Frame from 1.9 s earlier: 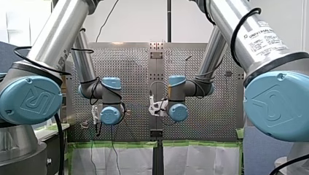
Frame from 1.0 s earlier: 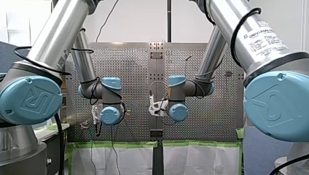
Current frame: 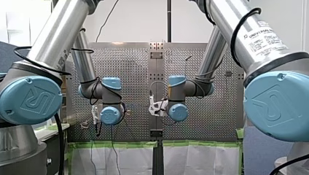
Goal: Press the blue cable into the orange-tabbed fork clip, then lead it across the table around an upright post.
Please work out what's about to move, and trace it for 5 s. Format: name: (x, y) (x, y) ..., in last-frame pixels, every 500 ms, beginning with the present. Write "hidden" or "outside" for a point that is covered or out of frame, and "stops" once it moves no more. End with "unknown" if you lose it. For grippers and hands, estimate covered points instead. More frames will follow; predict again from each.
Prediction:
blue cable: (114, 134) (114, 134) (114, 134) (114, 134) (114, 134) (114, 134) (114, 135) (113, 135) (111, 135) (110, 131) (110, 128)
robot's left gripper: (121, 107) (121, 107) (121, 107) (121, 107) (121, 107) (121, 107) (121, 107) (117, 112) (116, 113) (112, 111) (114, 98)
robot's right gripper: (166, 103) (166, 103) (166, 103) (166, 103) (166, 103) (166, 104) (166, 115) (166, 115) (166, 115) (161, 102) (162, 98)

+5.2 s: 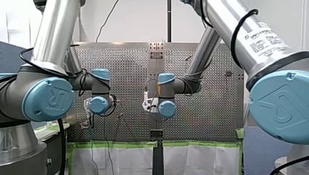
blue cable: (110, 128) (111, 131) (111, 134) (111, 137) (110, 138) (110, 137) (110, 136) (110, 137) stops
robot's left gripper: (113, 100) (114, 103) (115, 110) (115, 122) (115, 127) (111, 124) (111, 120) (110, 121) (109, 125) (105, 126) (106, 128)
robot's right gripper: (161, 101) (166, 110) (171, 112) (170, 120) (169, 124) (170, 123) (169, 121) (169, 125) stops

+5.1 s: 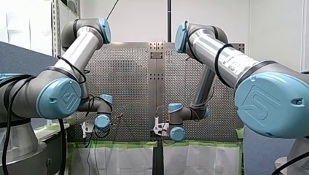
robot's left gripper: (106, 127) (105, 131) (107, 125) (108, 121) (107, 123) (108, 120) stops

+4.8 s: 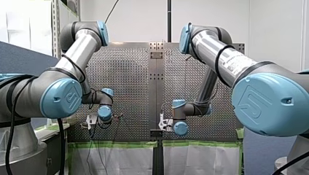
robot's left gripper: (108, 120) (108, 122) (109, 124) (111, 117) (110, 117) (108, 118) (114, 120) stops

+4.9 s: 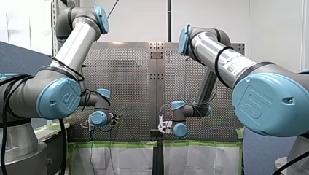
blue cable: (114, 135) (114, 135) (114, 135) (114, 135) (114, 135) (114, 135) (114, 134) (114, 134) (114, 134) (115, 133) (117, 128)
robot's left gripper: (115, 119) (116, 120) (122, 122) (124, 118) (126, 115) (129, 119) (130, 114) (130, 115) (130, 115) (134, 112) (142, 100)
robot's right gripper: (173, 124) (173, 123) (173, 124) (173, 124) (173, 124) (173, 124) (173, 124) (173, 124) (173, 124) (175, 121) (174, 111)

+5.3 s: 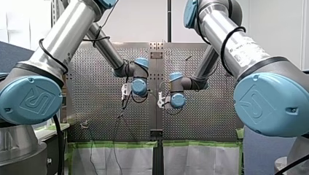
blue cable: (118, 124) (119, 120) (120, 116) (121, 113) (123, 110) (124, 110) (124, 111) (126, 111) (127, 112) stops
robot's left gripper: (145, 93) (143, 79) (143, 72) (144, 67) (145, 59) (149, 50) (155, 48) (161, 47) (167, 52) (170, 57) (172, 59)
robot's right gripper: (174, 104) (173, 90) (173, 74) (175, 56) (180, 37) (189, 31) (194, 34) (201, 36) (211, 39) (209, 47) (210, 51)

